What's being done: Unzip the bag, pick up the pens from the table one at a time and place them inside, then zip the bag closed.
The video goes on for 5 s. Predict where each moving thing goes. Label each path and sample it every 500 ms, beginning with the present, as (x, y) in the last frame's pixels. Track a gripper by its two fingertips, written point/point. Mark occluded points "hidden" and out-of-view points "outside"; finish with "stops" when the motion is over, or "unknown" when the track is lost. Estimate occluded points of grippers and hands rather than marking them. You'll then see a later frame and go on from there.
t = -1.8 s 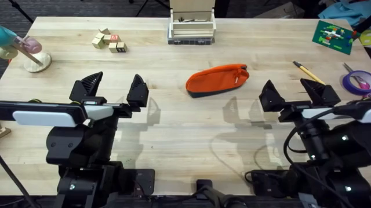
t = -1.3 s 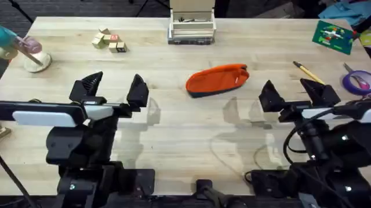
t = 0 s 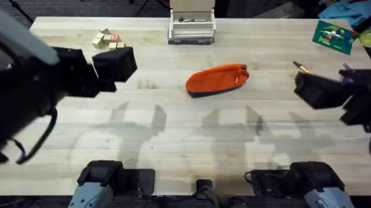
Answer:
left gripper: (94, 51)/(132, 48) (120, 50)/(148, 58) (145, 49)/(164, 68) (170, 49)/(180, 79) (175, 55)/(183, 82) (180, 61)/(186, 85) (190, 66)/(193, 90) (197, 70)/(198, 92) (197, 72)/(198, 90) (196, 76)/(197, 81) (196, 76)/(197, 81)
right gripper: (298, 73)/(340, 71) (301, 65)/(343, 64) (304, 57)/(346, 58) (307, 49)/(349, 51) (307, 49)/(349, 51) (307, 49)/(349, 51) (307, 49)/(349, 51) (307, 49)/(349, 51) (307, 50)/(348, 51) (305, 53)/(343, 54) (301, 54)/(333, 54)

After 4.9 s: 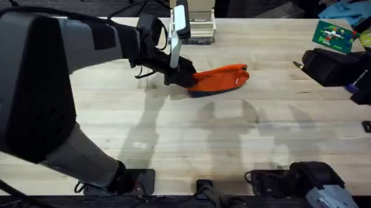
right gripper: (305, 53)/(340, 53) (283, 61)/(305, 59) (261, 69)/(270, 65) (251, 74)/(254, 70) (247, 77)/(250, 72) (241, 75)/(242, 69) (232, 75)/(233, 69) (223, 75)/(224, 69) (227, 72)/(227, 68) (232, 70)/(232, 67) (233, 70)/(234, 67)

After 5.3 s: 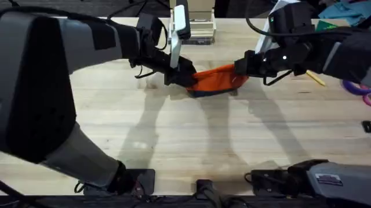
left gripper: (196, 76)/(197, 81) (196, 76)/(197, 81) (196, 76)/(197, 81) (196, 76)/(197, 81) (196, 76)/(197, 81) (195, 76)/(197, 81) (196, 74)/(197, 85) (197, 71)/(197, 89) (196, 66)/(197, 90) (190, 55)/(195, 83) (183, 55)/(191, 87)
right gripper: (234, 70)/(235, 68) (235, 68)/(235, 65) (232, 66)/(233, 63) (216, 68)/(216, 65) (205, 70)/(206, 68) (198, 72)/(198, 70) (196, 76)/(205, 69) (196, 81)/(215, 67) (200, 80)/(229, 62) (219, 61)/(249, 44) (230, 58)/(258, 42)

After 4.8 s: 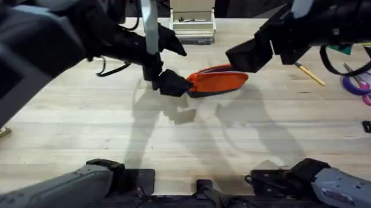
left gripper: (187, 55)/(193, 85) (178, 56)/(187, 91) (173, 56)/(184, 94) stops
right gripper: (225, 53)/(255, 36) (237, 67)/(263, 50) (245, 75)/(266, 61) (243, 68)/(255, 60) (236, 56)/(241, 53) (232, 57)/(235, 55) (229, 65)/(232, 63) (229, 69)/(230, 66) (227, 74)/(227, 68) (225, 78)/(223, 69) (225, 79)/(224, 65)

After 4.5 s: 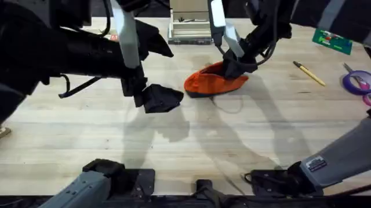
right gripper: (225, 78)/(223, 69) (225, 79)/(224, 65) (225, 81)/(225, 61) (225, 82)/(226, 57) (263, 58)/(280, 32) (297, 47)/(322, 25) (311, 48)/(337, 28) (323, 50)/(347, 32) (326, 54)/(349, 37) (313, 61)/(333, 45) (308, 66)/(326, 51)

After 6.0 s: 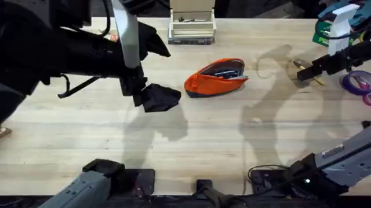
yellow pen with black tip: (309, 73) (308, 73) (305, 76) (316, 63) (325, 48) (310, 37) (270, 42) (255, 56) (243, 67) (235, 72) (231, 73)
right gripper: (297, 76)/(312, 64) (303, 72)/(306, 69) (302, 73)/(305, 70) (313, 62)/(316, 59) (322, 48)/(325, 45) (305, 38)/(309, 35) (267, 45)/(270, 42) (252, 58)/(253, 55) (240, 69)/(241, 65) (234, 74)/(234, 70) (230, 76)/(230, 72)

